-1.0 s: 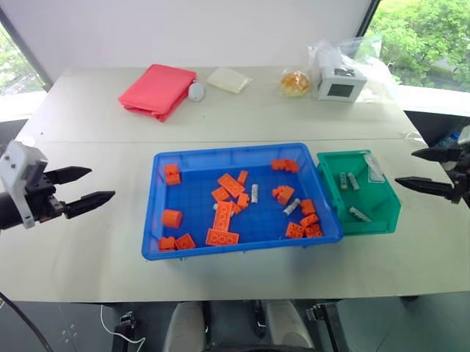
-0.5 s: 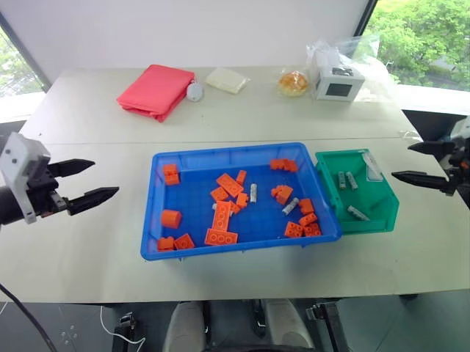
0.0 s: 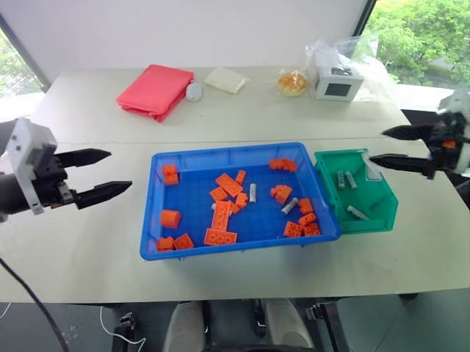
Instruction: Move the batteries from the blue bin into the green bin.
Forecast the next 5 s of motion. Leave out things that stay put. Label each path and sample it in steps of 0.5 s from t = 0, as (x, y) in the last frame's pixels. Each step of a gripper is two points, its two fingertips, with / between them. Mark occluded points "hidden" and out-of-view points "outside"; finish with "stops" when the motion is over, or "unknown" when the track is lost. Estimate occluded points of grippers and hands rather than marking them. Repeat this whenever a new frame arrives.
grey battery: (222, 210) (222, 210) (222, 210) hidden hidden hidden (221, 209) (221, 209) (219, 210) (248, 204) (328, 185)
long orange brick: (222, 216) (222, 216) (222, 216) (216, 213) (210, 211) (204, 210) (201, 210) stops
small orange brick: (234, 207) (234, 207) (234, 207) (234, 207) hidden hidden (234, 207) (234, 207) (239, 217) (248, 232) (248, 232)
left gripper: (112, 153)/(132, 183) (157, 187)/(164, 227) (167, 189)/(173, 232) (169, 182)/(176, 225) (170, 180)/(177, 222) (172, 178)/(178, 220) (173, 175)/(180, 216) (174, 176)/(180, 215) (174, 176)/(180, 214) (179, 174)/(185, 212) (187, 168)/(193, 205)
right gripper: (381, 133)/(368, 158) (269, 185)/(263, 194) (234, 212)/(232, 216) (209, 218)/(208, 222) (203, 217)/(201, 221) (196, 209)/(195, 213) (196, 188)/(193, 193) (219, 187)/(216, 202) (218, 201)/(216, 218) (253, 199)/(251, 208) (332, 185)/(329, 192)

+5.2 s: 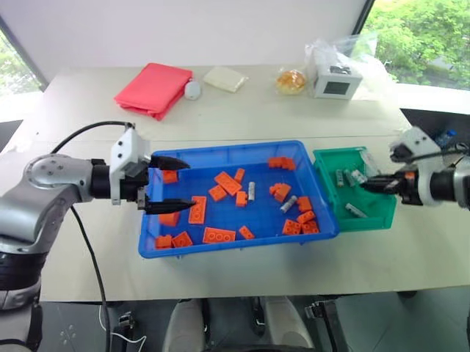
grey battery: (360, 177) (358, 205) hidden hidden (359, 206) (361, 205) stops
grey battery: (254, 193) (254, 193) (254, 193) (301, 181) (360, 167) (362, 188) (358, 205) stops
grey battery: (292, 205) (292, 205) (292, 205) (292, 205) (292, 205) (292, 205) (292, 205) (292, 205) (292, 205) (288, 196) (329, 171)
left gripper: (190, 166)/(197, 202) (198, 164)/(203, 201) (198, 170)/(205, 208) (201, 168)/(207, 206) (205, 165)/(211, 201) (208, 163)/(212, 200) (206, 163)/(211, 199) (202, 164)/(209, 201) (202, 160)/(209, 198) (202, 159)/(209, 197) (198, 156)/(206, 192)
right gripper: (363, 180)/(360, 186) (295, 158)/(286, 184) (258, 171)/(254, 200) (302, 167)/(295, 192) (363, 156)/(350, 177) (337, 172)/(332, 196) (298, 183)/(303, 212) (293, 187)/(297, 206) (288, 197)/(292, 212) (281, 196)/(281, 205) (310, 162)/(309, 168)

